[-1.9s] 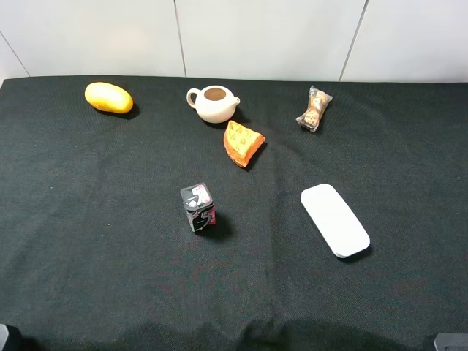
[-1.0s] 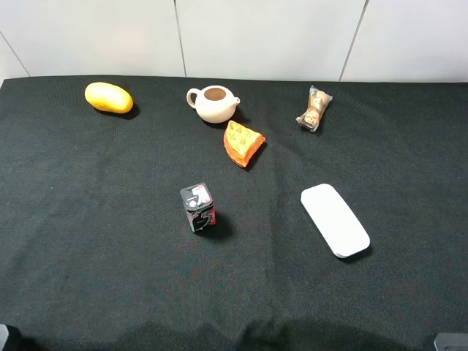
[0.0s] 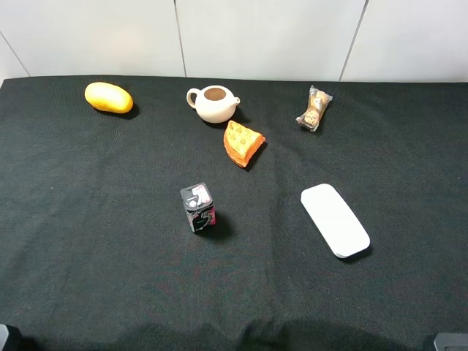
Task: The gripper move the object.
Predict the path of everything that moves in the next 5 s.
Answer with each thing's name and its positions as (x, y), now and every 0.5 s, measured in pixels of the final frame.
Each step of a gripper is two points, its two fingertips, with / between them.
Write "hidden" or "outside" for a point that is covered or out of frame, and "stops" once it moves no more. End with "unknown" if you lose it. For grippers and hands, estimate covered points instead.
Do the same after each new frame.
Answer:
black robot gripper: outside outside (367, 167)/(412, 102) (328, 164)/(365, 95) (267, 165)/(290, 89) (223, 183)/(230, 103) (207, 205)/(210, 132) (201, 220)/(201, 157) (200, 228)/(198, 176) (200, 233)/(197, 188) (203, 238)/(199, 196)

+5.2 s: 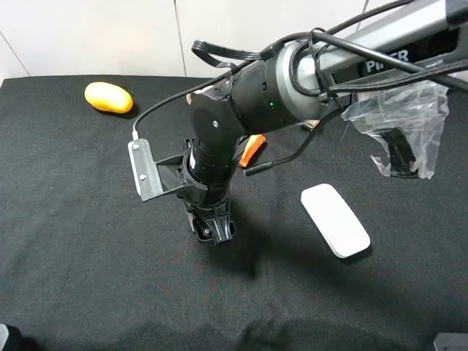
black and pink gum box: (198, 208) (198, 208) (198, 208) (199, 208) (202, 209) (205, 202) (207, 186) (224, 151) (271, 108) (314, 78) (341, 68)
black robot gripper: (204, 239)/(199, 199) (204, 235)/(199, 202) (203, 225)/(200, 209) (204, 226)/(201, 209) (206, 227)/(204, 210) (207, 222)/(205, 204) (207, 209)/(207, 189) (218, 172)/(224, 152) (258, 123)/(274, 110) (298, 92)/(317, 82) (325, 81)/(345, 73)

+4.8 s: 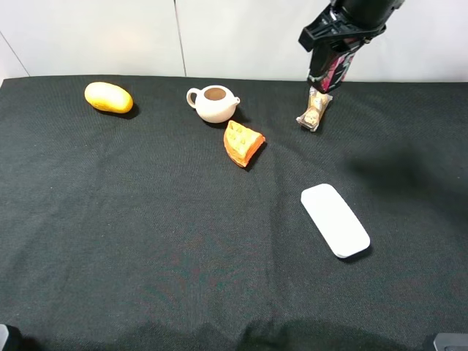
black and pink gum box: (332, 67) (352, 69) (371, 71) (365, 82) (361, 91) (357, 99) (355, 102) stops
black robot gripper: (315, 80)/(336, 72) (335, 81)/(354, 74) (355, 81)/(373, 77) (349, 92)/(367, 87) (346, 100)/(363, 96) (342, 108)/(360, 104) (342, 106)/(365, 101) (345, 96)/(378, 90) (348, 87)/(391, 79) (367, 77)/(410, 70) (403, 69)/(436, 62)

